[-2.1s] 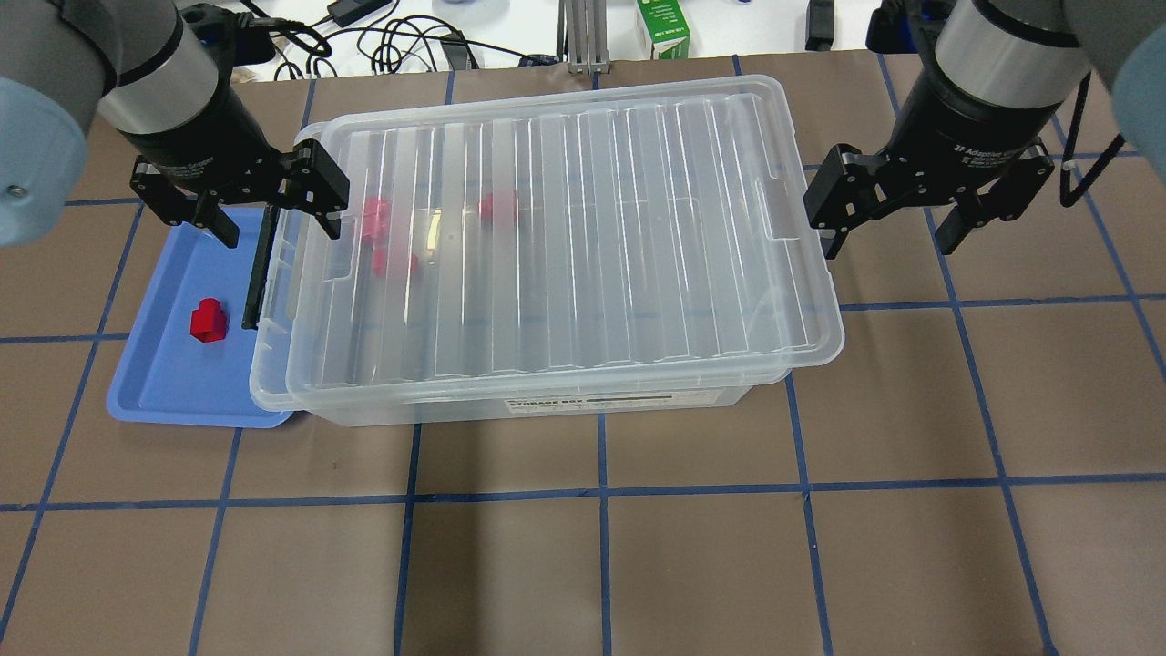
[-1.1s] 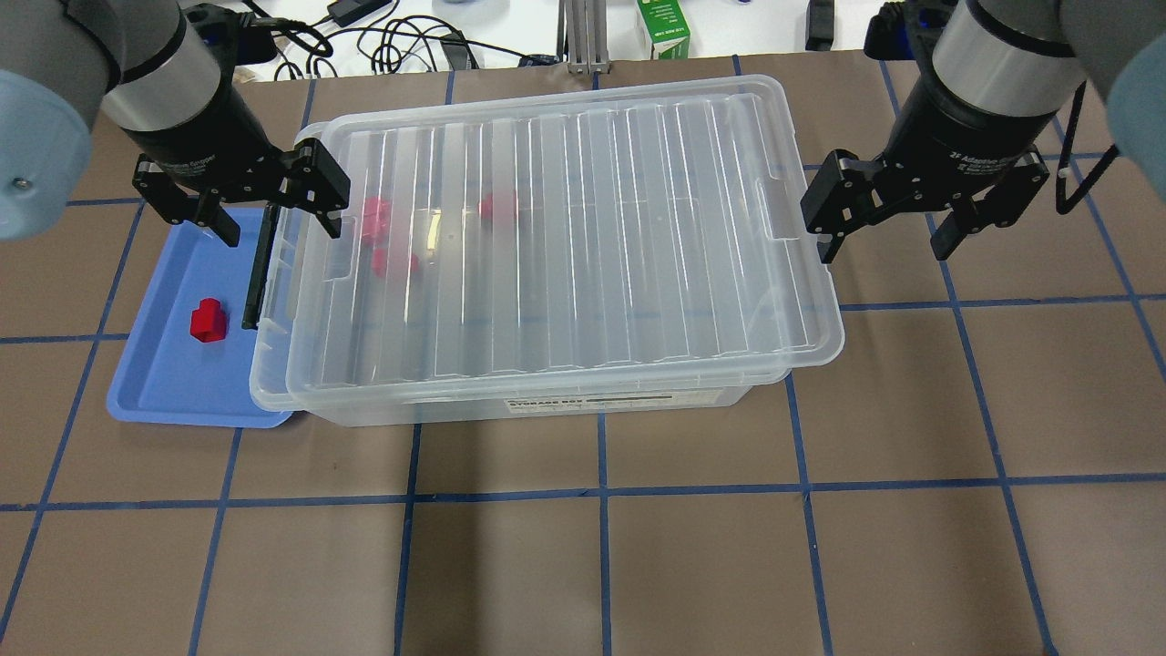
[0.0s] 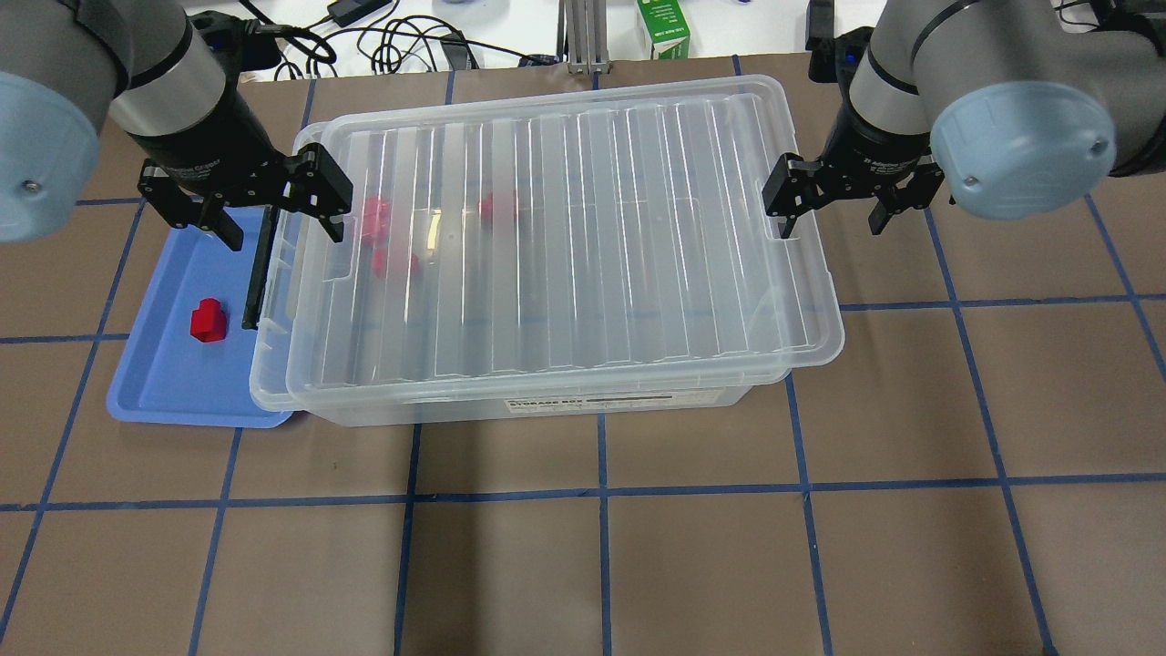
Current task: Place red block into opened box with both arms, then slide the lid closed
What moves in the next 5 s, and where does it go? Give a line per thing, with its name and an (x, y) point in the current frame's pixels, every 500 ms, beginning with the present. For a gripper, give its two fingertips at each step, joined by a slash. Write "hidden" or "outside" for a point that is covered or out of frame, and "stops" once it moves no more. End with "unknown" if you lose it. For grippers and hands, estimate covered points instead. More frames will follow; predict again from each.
clear plastic lid: (559, 237) (559, 237) (563, 236) (566, 236) (570, 235) (585, 234) (601, 233) (621, 232) (646, 231) (670, 230) (690, 230)
red block: (208, 321) (208, 321) (208, 321) (208, 321) (208, 321) (208, 321) (208, 321) (208, 321) (208, 322) (208, 322) (179, 305)
robot's left gripper: (245, 243)/(337, 234) (239, 243)/(331, 235) (214, 242)/(303, 237) (133, 244)/(214, 242) (113, 265)/(184, 263) (129, 286)/(195, 283) (147, 311)/(210, 306) (168, 327)/(228, 321) (178, 335)/(237, 326) (193, 332)/(225, 328) (183, 319)/(206, 316)
robot's right gripper: (787, 230)/(870, 227) (787, 223)/(866, 220) (803, 226)/(880, 226) (801, 231)/(877, 231) (806, 230)/(882, 229) (825, 228)/(901, 229) (844, 228)/(922, 228) (872, 224)/(950, 224) (896, 224)/(976, 222) (918, 223)/(999, 221) (937, 223)/(1019, 218)

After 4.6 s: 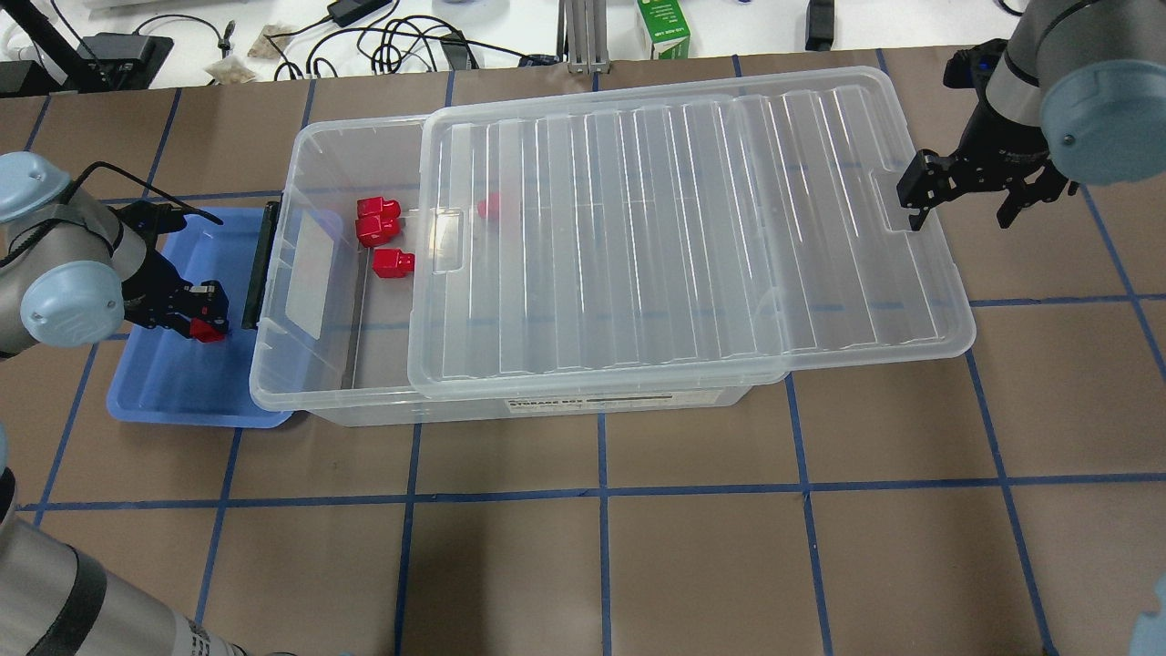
clear plastic lid: (674, 230) (694, 230) stops
red block: (208, 323) (174, 302) (146, 276) (237, 256) (332, 260) (363, 289) (375, 307) (382, 319) (387, 326) (390, 328) (401, 341)
robot's left gripper: (195, 331)/(221, 328) (177, 316)/(200, 313) (134, 286)/(160, 282) (224, 251)/(253, 248) (329, 268)/(356, 266) (356, 298)/(381, 297) (368, 314)/(393, 312) (376, 327)/(400, 325) (380, 334)/(404, 332) (380, 334)/(405, 333) (361, 326)/(415, 322)
robot's right gripper: (921, 223)/(1002, 220) (941, 223)/(1023, 218) (948, 220)/(1030, 215) (966, 188)/(1056, 184) (1005, 183)/(1111, 180) (1007, 193)/(1115, 190) stops

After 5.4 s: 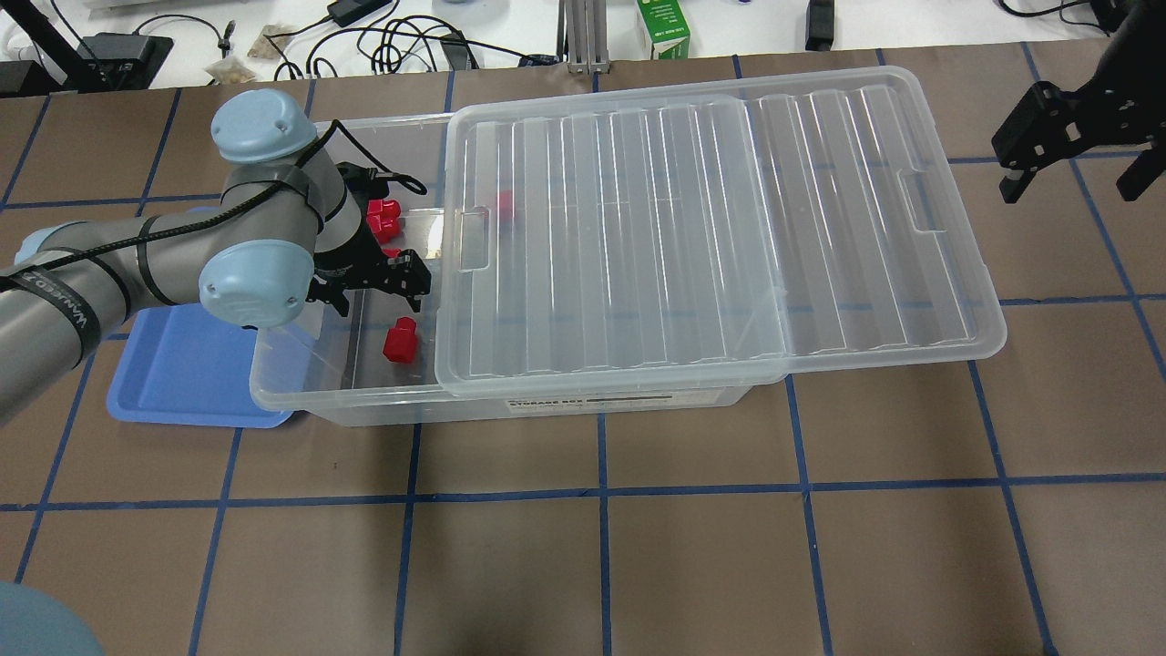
clear plastic lid: (701, 230) (701, 230) (701, 230) (701, 230) (701, 230) (701, 230) (701, 230) (698, 230) (683, 230) (653, 231) (621, 232)
robot's left gripper: (345, 299)/(412, 294) (307, 244)/(385, 238) (283, 199)/(372, 196) (266, 194)/(358, 190) (264, 203)/(354, 198) stops
robot's right gripper: (1009, 195)/(1118, 193) (1008, 199)/(1116, 197) (1004, 206)/(1108, 205) (999, 207)/(1094, 209) (993, 206)/(1081, 205) (981, 211)/(1064, 208) (975, 217)/(1056, 214) (966, 218)/(1047, 216) (950, 217)/(1031, 215) (922, 215)/(1004, 214) (883, 217)/(964, 215)

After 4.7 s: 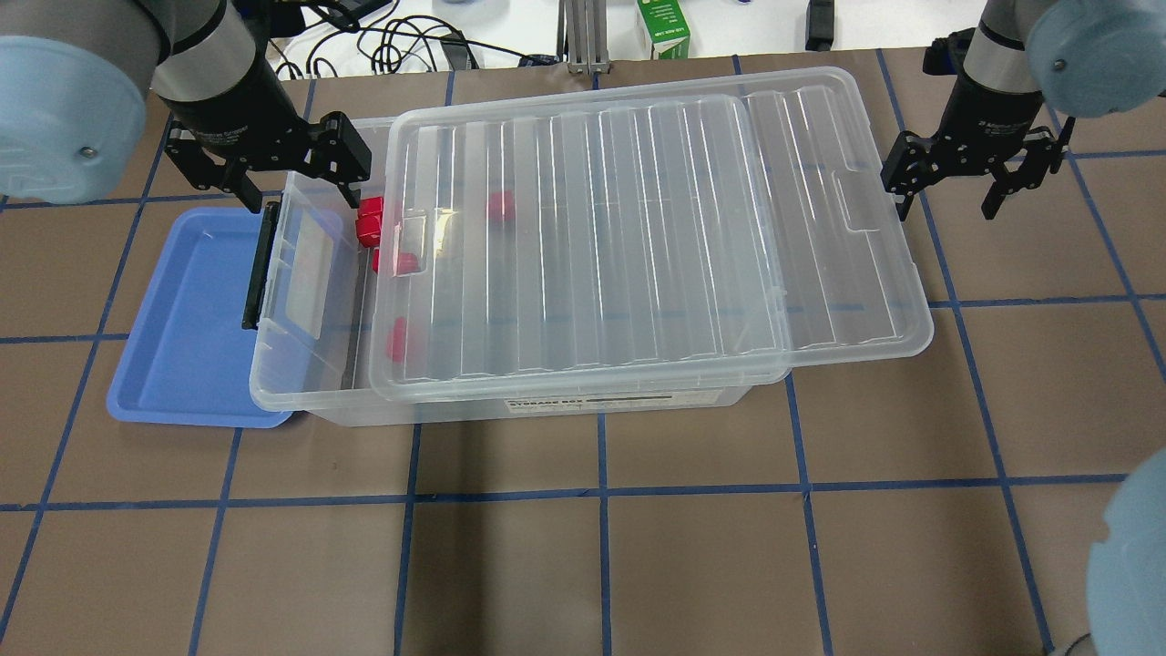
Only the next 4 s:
clear plastic lid: (638, 231) (607, 233) (577, 235) (563, 235) (556, 235) stops
robot's right gripper: (904, 215)/(985, 214) (865, 220)/(944, 217) (834, 221)/(912, 220) (825, 222)/(903, 221) (816, 224)/(894, 223) (816, 213)/(895, 212) (847, 191)/(939, 190) (859, 189)/(966, 189) (842, 210)/(948, 211)

